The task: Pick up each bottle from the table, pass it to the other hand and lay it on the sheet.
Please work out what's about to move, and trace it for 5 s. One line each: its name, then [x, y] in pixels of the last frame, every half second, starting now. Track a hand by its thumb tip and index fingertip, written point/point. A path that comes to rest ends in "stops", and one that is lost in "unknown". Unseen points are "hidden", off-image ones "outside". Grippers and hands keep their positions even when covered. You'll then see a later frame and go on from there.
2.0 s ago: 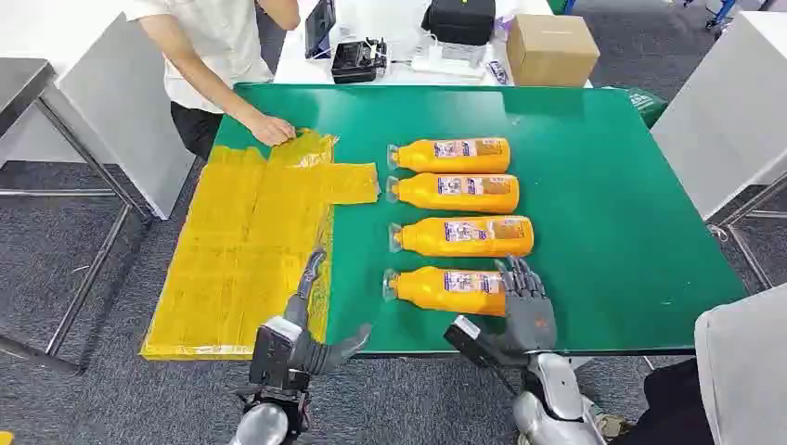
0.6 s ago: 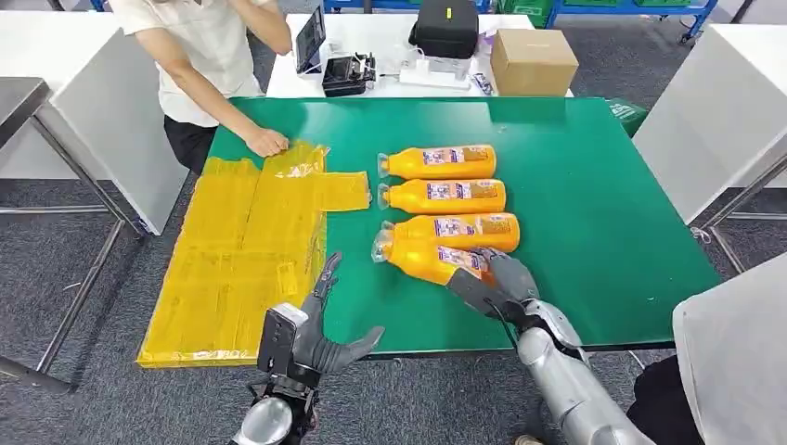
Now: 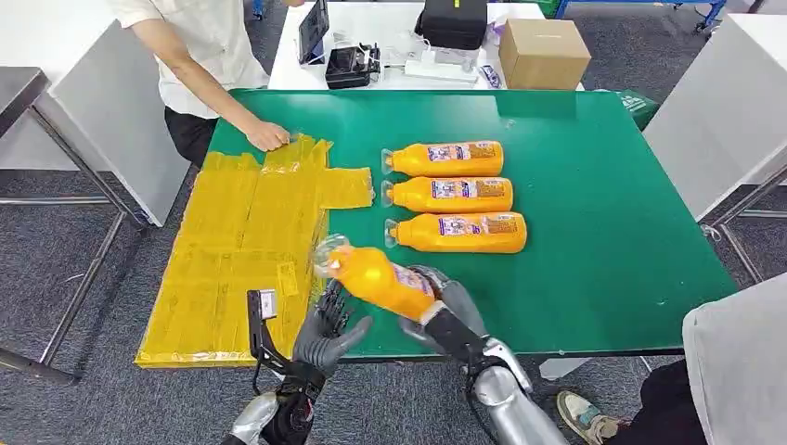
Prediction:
orange detergent bottle: [381, 282] [348, 284] [349, 282] [350, 281] [342, 274] [315, 252] [288, 232] [276, 222] [270, 222] [266, 229] [263, 236]
left robot hand: [369, 320]/[339, 283] [378, 316]/[332, 285] [374, 305]/[325, 276] [370, 293]/[318, 268] [363, 284]/[305, 258] [340, 266]/[273, 238] [320, 244]/[260, 219] [318, 229]/[292, 197] [314, 231]/[304, 193] [307, 244]/[303, 202] [301, 258]/[303, 210]
right robot hand: [402, 323]/[406, 267] [373, 336]/[371, 274] [371, 333]/[374, 273] [370, 329]/[377, 272] [361, 328]/[370, 266] [347, 326]/[355, 263] [342, 325]/[346, 270] [338, 325]/[339, 269] [334, 325]/[333, 270] [329, 325]/[327, 270] [325, 326]/[321, 270]

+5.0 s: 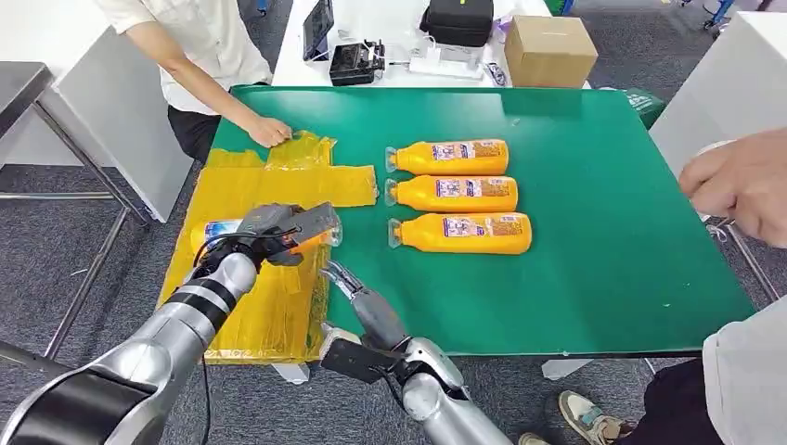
orange detergent bottle: [263, 236] [254, 250] [250, 253] [251, 251] [251, 251] [251, 251] [251, 251] [251, 251] [280, 154] [289, 136] [289, 136]
orange detergent bottle: [461, 234] [461, 234] [461, 234] [461, 234] [461, 234] [474, 244] [483, 255] [484, 256] [489, 247] [406, 248] [361, 268]
left robot hand: [301, 258]/[303, 210] [292, 274]/[295, 216] [303, 261]/[291, 190] [303, 252]/[267, 171] [294, 265]/[235, 182] [299, 271]/[235, 189] [313, 273]/[253, 190] [322, 275]/[263, 192] [337, 274]/[288, 191] [364, 317]/[338, 254] [367, 313]/[325, 268]
right robot hand: [325, 326]/[321, 270] [319, 328]/[317, 272] [328, 337]/[326, 280] [376, 337]/[388, 274] [464, 309]/[484, 247] [498, 294]/[508, 231] [498, 283]/[507, 226] [502, 278]/[508, 226] [509, 280]/[509, 234] [419, 299]/[433, 247] [377, 324]/[392, 266]
human hand (man in white shirt) on the left: [291, 130]/[289, 138] [291, 130]/[289, 138] [291, 130]/[289, 138] [292, 128]/[289, 136] [330, 161]/[336, 172] [403, 218]/[403, 236] [424, 222]/[422, 242] [271, 225]/[273, 248] [306, 141]/[303, 155] [344, 182]/[338, 194] [348, 182]/[342, 193]
human hand (man in white shirt) on the right: outside outside outside outside [291, 4]/[285, 0] [321, 10]/[320, 0] [335, 8]/[336, 0] [341, 7]/[343, 0] [334, 9]/[338, 0] [330, 11]/[333, 0] [327, 17]/[331, 3]
bystander's hand: [719, 148]/[681, 186] outside outside outside outside [755, 63]/[728, 33] [735, 83]/[717, 57] [735, 90]/[723, 66] [777, 57]/[756, 37] outside outside

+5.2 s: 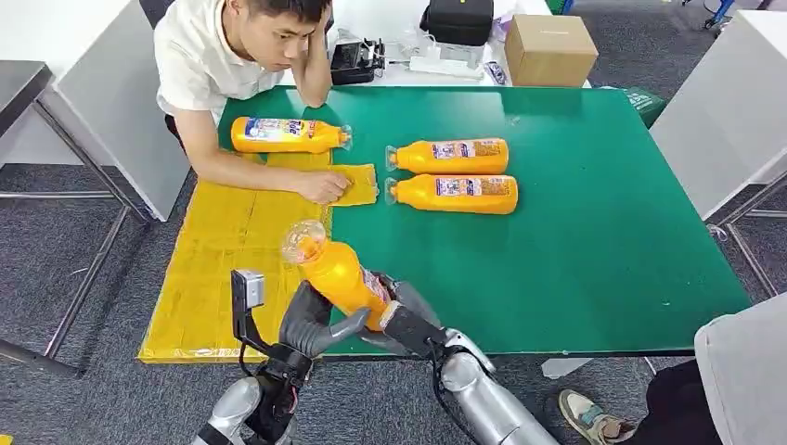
orange detergent bottle: [343, 277] [343, 275] [352, 271] [355, 265] [339, 254] [313, 240] [288, 227] [279, 231] [282, 243] [289, 251] [289, 251]
left robot hand: [368, 311]/[320, 273] [355, 296]/[316, 262] [368, 296]/[326, 256] [374, 293]/[326, 247] [362, 279]/[319, 232] [342, 260]/[313, 215] [322, 241]/[306, 198] [312, 247]/[305, 203] [307, 263]/[301, 208] [308, 261]/[288, 196] [294, 243]/[252, 186]
right robot hand: [360, 334]/[375, 273] [348, 332]/[374, 279] [350, 329]/[381, 280] [349, 326]/[382, 276] [348, 322]/[369, 268] [348, 321]/[354, 263] [348, 319]/[338, 258] [341, 322]/[325, 261] [333, 328]/[314, 268] [333, 331]/[313, 270] [344, 334]/[329, 273]
bystander's hand: outside outside outside outside outside outside [702, 134]/[648, 159] [716, 128]/[653, 161] [740, 105]/[678, 136] [762, 86]/[714, 101] outside

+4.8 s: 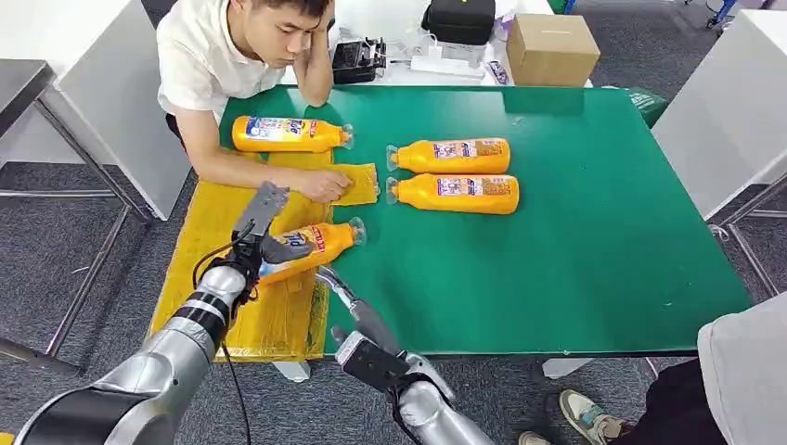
orange detergent bottle: [289, 251] [289, 251] [289, 251] [289, 251] [289, 251] [288, 245] [285, 215] [283, 183] [287, 153] stops
orange detergent bottle: [454, 193] [454, 193] [456, 195] [466, 216] [476, 236] [481, 251] [465, 245] [445, 236] [399, 227] [362, 246] [353, 268]
left robot hand: [310, 250]/[273, 187] [271, 232]/[221, 186] [266, 258]/[200, 192] [276, 260]/[209, 192] [286, 262]/[217, 192] [297, 264]/[229, 193] [312, 267]/[257, 197] [334, 284]/[296, 211] [369, 321]/[345, 243] [370, 307]/[337, 245] [364, 291]/[324, 255]
right robot hand: [334, 331]/[317, 272] [358, 338]/[346, 275] [396, 342]/[411, 273] [435, 319]/[449, 255] [475, 296]/[487, 237] [504, 279]/[515, 224] [489, 285]/[499, 234] [465, 289]/[478, 240] [409, 290]/[430, 240] [373, 311]/[396, 256] [365, 333]/[387, 277]
human hand (man in white shirt) on the left: [349, 181]/[343, 192] [348, 177]/[342, 189] [409, 181]/[406, 198] [418, 199]/[415, 217] [427, 218]/[423, 236] [422, 227]/[419, 246] [360, 200]/[360, 223] [313, 172]/[313, 196] [325, 168]/[316, 185] [328, 192]/[323, 205] [331, 192]/[325, 204]

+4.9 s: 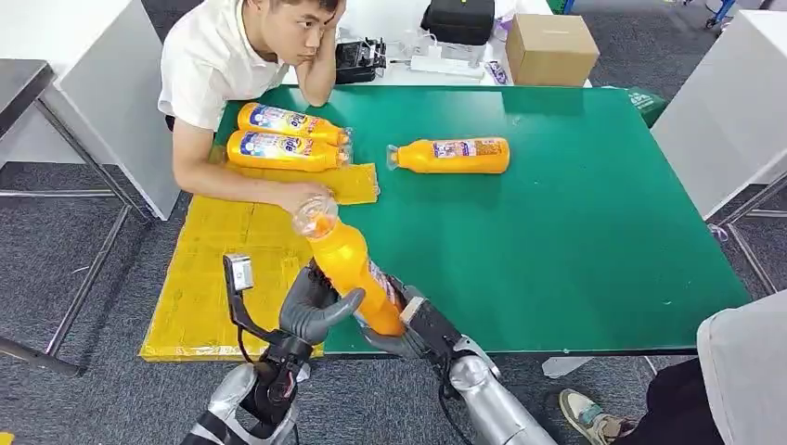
orange detergent bottle: [352, 268] [360, 268] [368, 268] [328, 237] [288, 205] [274, 203] [278, 219] [281, 236] [283, 242] stops
orange detergent bottle: [450, 156] [450, 156] [450, 156] [450, 156] [450, 156] [450, 156] [450, 156] [450, 156] [453, 173] [457, 201] [461, 229]
left robot hand: [363, 291]/[322, 257] [368, 289]/[330, 250] [379, 294]/[339, 248] [341, 260]/[297, 216] [304, 226]/[255, 184] [297, 226]/[258, 179] [310, 247]/[290, 192] [323, 269]/[322, 205] [320, 287]/[313, 218] [307, 302]/[278, 232] [294, 317]/[243, 246]
right robot hand: [365, 333]/[386, 275] [363, 334]/[391, 283] [362, 333]/[393, 285] [377, 319]/[392, 268] [393, 305]/[391, 251] [398, 298]/[388, 243] [396, 296]/[384, 241] [393, 294]/[379, 238] [406, 298]/[402, 240] [429, 307]/[442, 245] [451, 316]/[482, 250]
human hand (man in white shirt) on the left: [331, 192]/[325, 204] [332, 192]/[325, 204] [332, 193]/[325, 204] [332, 192]/[325, 204] [332, 191]/[326, 203] [332, 191]/[326, 203] [333, 191]/[327, 203] [333, 192]/[327, 203] [354, 198]/[345, 212] [389, 209]/[376, 229] [424, 220]/[406, 245]

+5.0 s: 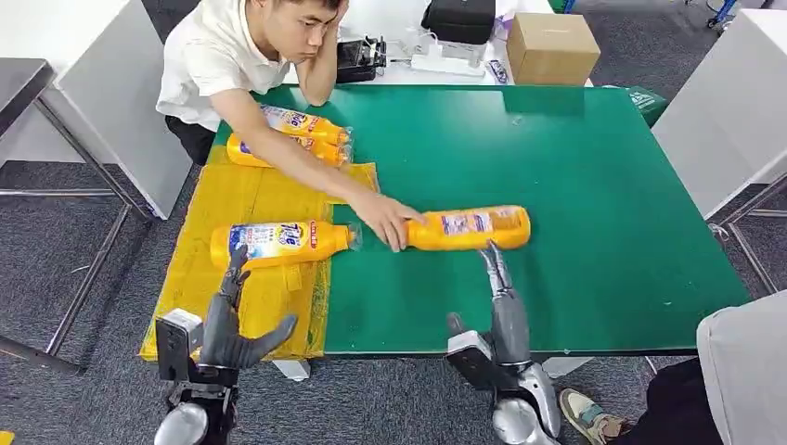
orange detergent bottle: [283, 242] [283, 232] [283, 222] [283, 213] [282, 196] [282, 180] stops
orange detergent bottle: [461, 229] [457, 238] [454, 247] [450, 257] [425, 253] [400, 249] [373, 241] [353, 240] [338, 244] [327, 248] [311, 262]
left robot hand: [294, 317]/[243, 246] [310, 313]/[262, 240] [326, 310]/[280, 234] [342, 306]/[299, 227] [344, 311]/[307, 242] [345, 315]/[316, 256] [358, 316]/[331, 255] [363, 314]/[333, 254] [362, 311]/[324, 255] [356, 309]/[314, 257] [331, 311]/[302, 248]
right robot hand: [451, 316]/[482, 250] [462, 303]/[484, 245] [472, 291]/[486, 240] [482, 278]/[488, 235] [457, 287]/[464, 239] [433, 296]/[440, 244] [395, 291]/[412, 239] [375, 293]/[390, 239] [369, 302]/[372, 243] [362, 308]/[359, 247] [345, 321]/[347, 260]
human hand (man in white shirt) on the left: [424, 220]/[406, 245] [387, 213]/[373, 238] [350, 206]/[340, 232] [314, 199]/[307, 226] [299, 217]/[292, 237] [284, 235]/[277, 247] stops

